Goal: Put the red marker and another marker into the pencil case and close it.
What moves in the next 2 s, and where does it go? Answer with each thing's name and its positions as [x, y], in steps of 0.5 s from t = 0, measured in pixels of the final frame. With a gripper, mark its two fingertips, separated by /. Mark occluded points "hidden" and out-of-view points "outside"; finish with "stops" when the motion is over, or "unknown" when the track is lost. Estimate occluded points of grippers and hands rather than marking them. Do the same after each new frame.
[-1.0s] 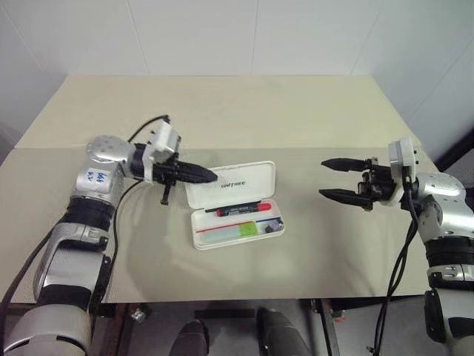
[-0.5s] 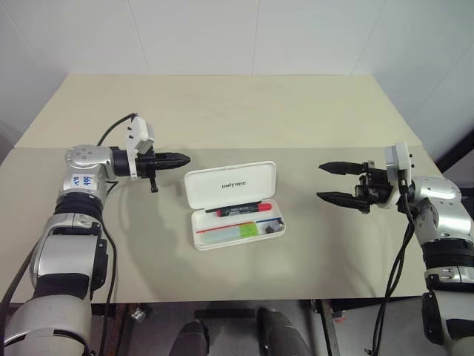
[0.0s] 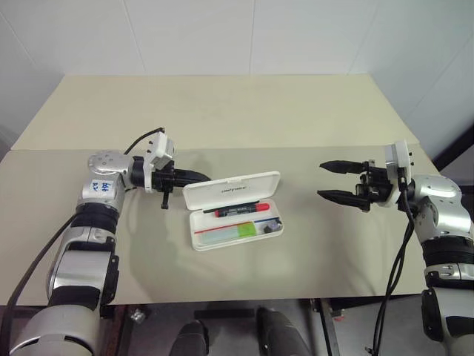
white pencil case: [233, 211] [238, 222] [238, 223] [236, 224] [233, 225]
left gripper: [211, 179]/[210, 182] [226, 212]/[224, 214] [229, 220]/[227, 222] [235, 189]/[234, 200] [197, 188]/[201, 230]
right gripper: [319, 165]/[317, 192] [318, 167]/[316, 194] [315, 177]/[315, 205] [314, 175]/[314, 202] [314, 166]/[313, 193]

